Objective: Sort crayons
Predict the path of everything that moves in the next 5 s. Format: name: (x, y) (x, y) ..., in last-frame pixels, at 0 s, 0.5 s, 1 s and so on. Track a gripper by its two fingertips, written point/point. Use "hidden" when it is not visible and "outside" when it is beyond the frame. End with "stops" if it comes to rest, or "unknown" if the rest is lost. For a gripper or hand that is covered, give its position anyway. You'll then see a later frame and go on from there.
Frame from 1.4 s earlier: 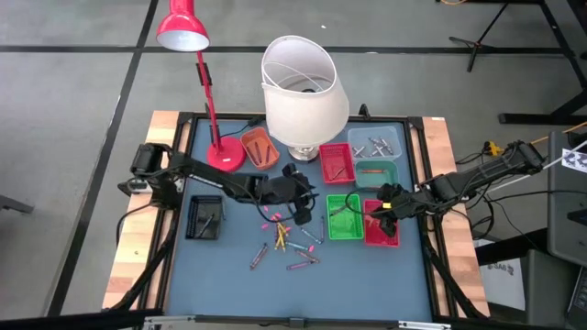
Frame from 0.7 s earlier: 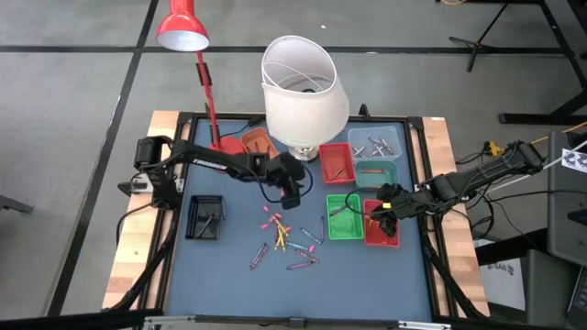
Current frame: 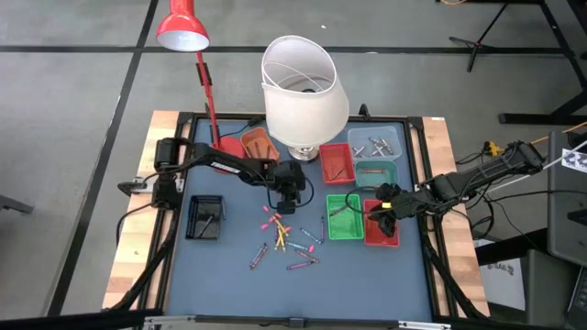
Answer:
robot's left gripper: (299, 190)/(299, 195) (297, 191)/(297, 196) (297, 193)/(297, 193) (309, 189)/(309, 189) (330, 181)/(330, 182) (336, 163)/(336, 163) (339, 172)/(339, 172) (339, 169)/(339, 169) (353, 164)/(353, 164) (350, 159)/(351, 162) (352, 166)/(353, 171)
robot's right gripper: (368, 218)/(370, 212) (355, 220)/(355, 214) (353, 213)/(354, 207) (353, 211)/(354, 204) (353, 210)/(354, 204) (353, 210)/(354, 203) (352, 206)/(354, 199) (351, 205)/(352, 198) (350, 204)/(351, 197) (350, 204)/(351, 197) (345, 213)/(346, 206)

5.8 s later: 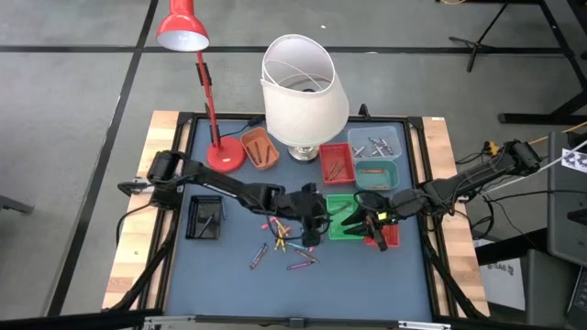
robot's left gripper: (332, 216)/(332, 221) (291, 249)/(292, 254) (263, 261)/(265, 266) (263, 260)/(265, 264) (260, 256)/(263, 260) (250, 249)/(252, 252) (243, 242)/(246, 246) (247, 246)/(249, 249) (256, 253)/(258, 256) (258, 254)/(258, 254) (268, 250)/(268, 250)

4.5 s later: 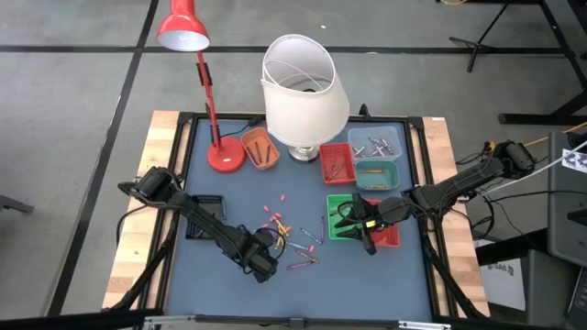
robot's left gripper: (258, 254)/(258, 254) (268, 250)/(268, 250) (311, 219)/(311, 219) (342, 172)/(342, 172) (342, 162)/(342, 162) (340, 160)/(343, 165) (344, 162)/(345, 168) (331, 195)/(331, 202) (293, 225)/(293, 232) (269, 251)/(269, 257) (262, 262)/(262, 269)
robot's right gripper: (336, 235)/(335, 227) (341, 239)/(339, 232) (340, 239)/(337, 231) (340, 237)/(336, 230) (339, 237)/(336, 229) (339, 237)/(336, 229) (340, 238)/(336, 230) (344, 250)/(341, 241) (316, 273)/(314, 263) (300, 280)/(299, 271) (297, 274)/(296, 265)

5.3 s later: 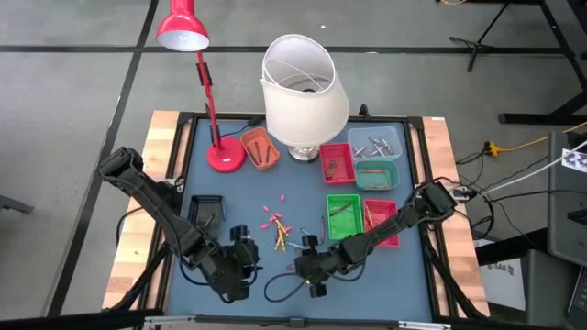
robot's left gripper: (262, 261)/(262, 268) (262, 260)/(263, 267) (263, 259)/(263, 266) (263, 259)/(263, 266) (261, 258)/(262, 265) (261, 258)/(262, 265) (264, 253)/(265, 260) (263, 238)/(265, 244) (253, 235)/(255, 240) (250, 233)/(252, 238) (244, 231)/(246, 235)
robot's right gripper: (298, 273)/(297, 265) (300, 269)/(299, 261) (301, 268)/(300, 260) (300, 265)/(300, 264) (299, 270)/(299, 269) (298, 271)/(298, 270) (322, 240)/(322, 239) (337, 216)/(337, 215) (338, 212)/(338, 211) (336, 215)/(338, 208) (335, 216)/(337, 208)

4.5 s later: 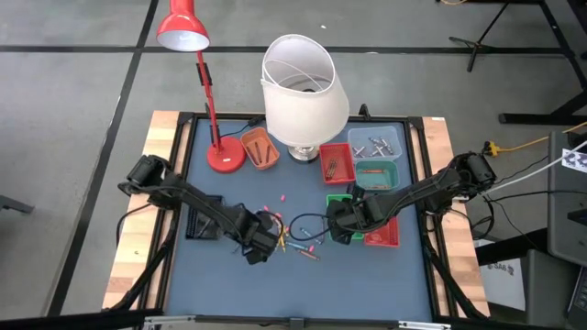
black crayon: (240, 242) (238, 245) (236, 249) (234, 252) (234, 252) (233, 252) (231, 251) hidden hidden hidden hidden
robot's left gripper: (250, 233)/(252, 238) (244, 231)/(246, 235) (242, 232)/(245, 236) (246, 236)/(248, 241) (243, 240)/(246, 245) (237, 247)/(240, 252) (232, 252)/(235, 256) (223, 256)/(227, 260) stops

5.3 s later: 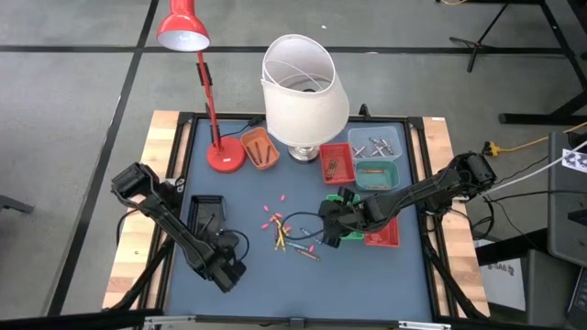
robot's left gripper: (225, 255)/(226, 255) (233, 260)/(233, 260) (204, 235)/(204, 235) (196, 226)/(196, 227) (203, 221)/(207, 225) (214, 216)/(218, 219) (224, 213)/(229, 217) (254, 220)/(257, 223) (273, 232)/(275, 237) stops
robot's right gripper: (322, 219)/(325, 211) (310, 221)/(313, 213) (301, 223)/(304, 215) (298, 226)/(301, 219) (299, 231)/(302, 224) (297, 231)/(299, 223) (303, 229)/(305, 221) (303, 229)/(305, 221) (304, 237)/(306, 229) (310, 255)/(312, 246) (311, 261)/(312, 253)

